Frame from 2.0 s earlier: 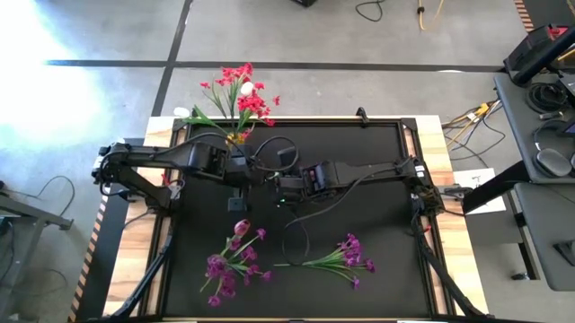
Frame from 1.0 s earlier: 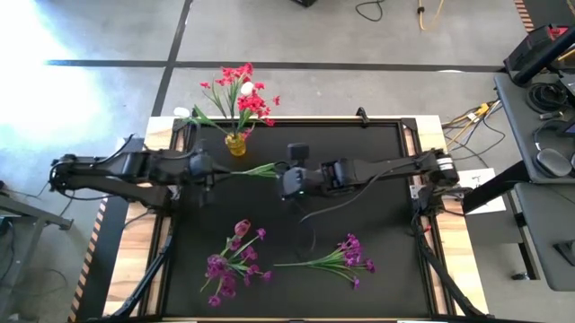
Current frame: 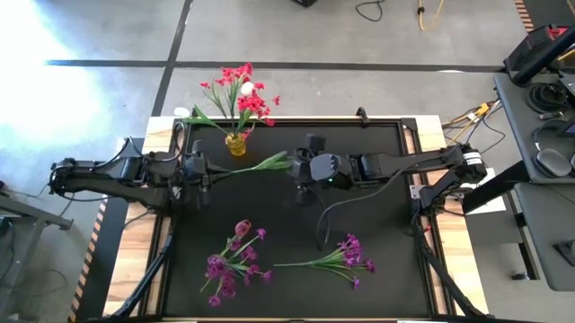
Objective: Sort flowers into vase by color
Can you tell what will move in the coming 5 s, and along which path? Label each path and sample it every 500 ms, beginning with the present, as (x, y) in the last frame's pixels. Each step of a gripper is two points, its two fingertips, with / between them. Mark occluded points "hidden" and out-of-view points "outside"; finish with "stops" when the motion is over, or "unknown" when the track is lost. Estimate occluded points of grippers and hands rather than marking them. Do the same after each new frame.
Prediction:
pink tulip with green leaves: (263, 164) (253, 162) (244, 160) (244, 166) (252, 173) (260, 186) (298, 191) (322, 234) (299, 260) (267, 280) (247, 279)
purple flower bunch: (234, 266) (234, 266) (234, 266) (234, 266) (234, 266) (234, 266) (234, 266) (234, 266) (233, 266) (232, 265) (228, 253)
left gripper: (233, 171)/(233, 174) (223, 172)/(223, 174) (214, 172)/(214, 175) (219, 178)/(219, 180) (230, 182)/(230, 185) (237, 183)/(237, 188) (236, 180)/(235, 190) (230, 177)/(229, 188) (224, 171)/(224, 181) (219, 164)/(218, 173) (216, 162)/(216, 171)
right gripper: (288, 160)/(287, 173) (288, 166)/(287, 176) (287, 172)/(287, 178) (257, 177)/(256, 188) (242, 181)/(240, 194) (246, 186)/(245, 192) (285, 190)/(284, 193) (306, 237)/(306, 240) (283, 259)/(284, 261) (251, 271)/(252, 274) (238, 270)/(239, 273)

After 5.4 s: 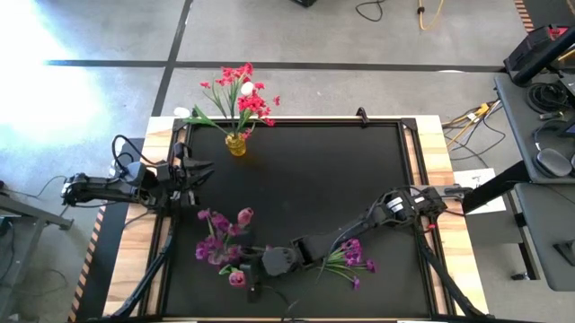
pink tulip with green leaves: (234, 274) (232, 270) (231, 267) (230, 264) (231, 263) (231, 265) (233, 266) (236, 265) (237, 262) (239, 259) (240, 257)
purple flower bunch: (224, 240) (225, 238) (225, 235) (226, 232) (230, 229) (230, 232) stops
right gripper: (232, 266)/(233, 269) (230, 263)/(231, 266) (229, 259)/(230, 262) (227, 256)/(228, 258) (227, 255)/(228, 258) (228, 256)/(229, 259) (232, 258)/(233, 260) (234, 258)/(235, 261) (235, 257)/(236, 260) (235, 254)/(236, 257) (236, 252)/(237, 254)

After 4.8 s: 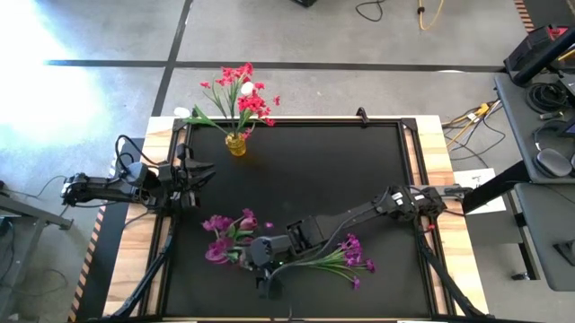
right gripper: (235, 252)/(236, 255) (236, 251)/(237, 254) (238, 250)/(239, 253) (241, 250)/(242, 254) (241, 248)/(242, 256) (242, 247)/(243, 258) (251, 247)/(252, 260) (269, 250)/(271, 263) (278, 254)/(280, 267) (304, 255)/(305, 267) (308, 260)/(309, 267)

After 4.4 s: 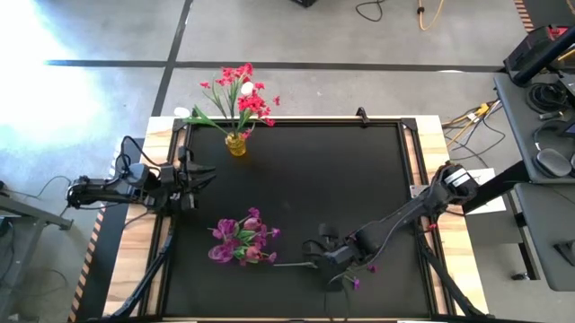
purple flower bunch: (334, 262) (335, 263) (337, 260) (349, 242) (335, 212) (303, 188) (281, 180) (280, 178) (278, 176) (269, 171) (245, 172)
left gripper: (217, 168)/(217, 176) (215, 167)/(215, 175) (213, 166)/(213, 174) (208, 164)/(208, 171) (215, 172)/(215, 179) (231, 182)/(229, 189) (240, 180)/(238, 186) (245, 180)/(244, 185) (250, 180)/(249, 184) (248, 179)/(248, 182) (230, 184)/(229, 186)
right gripper: (303, 254)/(305, 267) (307, 259)/(308, 267) (312, 259)/(312, 263) (318, 242)/(318, 246) (308, 219)/(309, 222) (280, 202)/(282, 205) (262, 196)/(264, 200) (261, 190)/(265, 196) (259, 184)/(265, 193) (262, 190)/(261, 201) (275, 190)/(271, 199)

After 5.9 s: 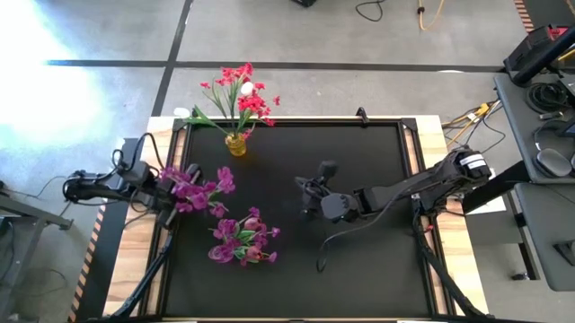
purple flower bunch: (197, 191) (181, 212) (189, 225) (201, 235) (207, 241) (214, 247) (233, 258) (272, 274) (287, 281) stops
left gripper: (191, 208)/(190, 210) (186, 224)/(184, 226) (195, 234)/(193, 236) (205, 240)/(203, 242) (210, 243)/(206, 248) (215, 247)/(209, 253) (218, 248)/(211, 256) (220, 246)/(209, 258) (219, 249)/(210, 262) (216, 253)/(212, 266) (211, 252)/(207, 266)
right gripper: (298, 177)/(295, 181) (303, 177)/(299, 181) (304, 177)/(300, 181) (304, 177)/(300, 181) (304, 177)/(300, 181) (304, 177)/(300, 181) (303, 177)/(300, 181) (302, 177)/(299, 182) (304, 181)/(302, 186) (309, 190)/(306, 194) (306, 205)/(304, 209)

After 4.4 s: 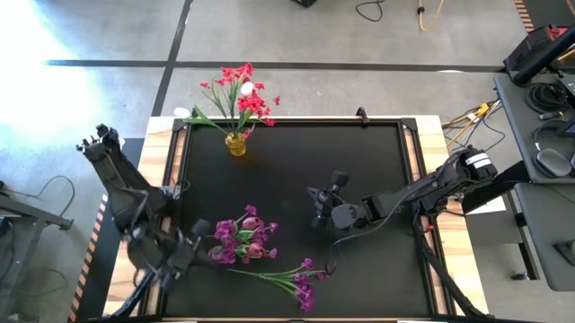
pink tulip with green leaves: (247, 250) (247, 251) (247, 251) (247, 251) (246, 250) (246, 249) (246, 251) (246, 253) (242, 258) (239, 261) (235, 261)
purple flower bunch: (241, 235) (241, 236) (242, 236) (241, 235) (240, 235) (240, 234) (241, 236) (242, 237) (242, 244) (241, 249) (239, 249)
right gripper: (309, 187)/(306, 191) (306, 202)/(305, 206) (304, 218)/(303, 222) stops

